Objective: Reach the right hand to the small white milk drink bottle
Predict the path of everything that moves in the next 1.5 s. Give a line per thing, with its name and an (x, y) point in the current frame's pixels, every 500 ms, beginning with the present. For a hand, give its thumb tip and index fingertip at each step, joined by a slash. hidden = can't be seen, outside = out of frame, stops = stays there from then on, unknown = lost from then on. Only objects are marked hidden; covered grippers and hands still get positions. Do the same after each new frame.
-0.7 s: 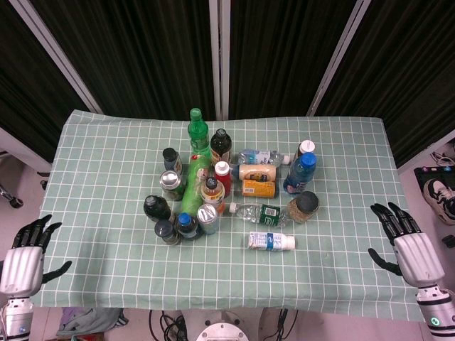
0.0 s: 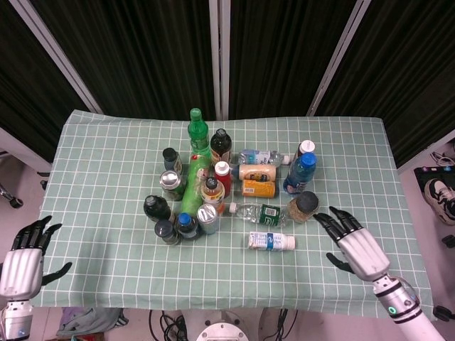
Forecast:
left robot hand: (71, 264)/(61, 225) (65, 270)/(54, 232) stops
right robot hand: (327, 254)/(314, 215) (265, 249)/(248, 224) (257, 252)/(236, 230) (267, 257)/(248, 238)

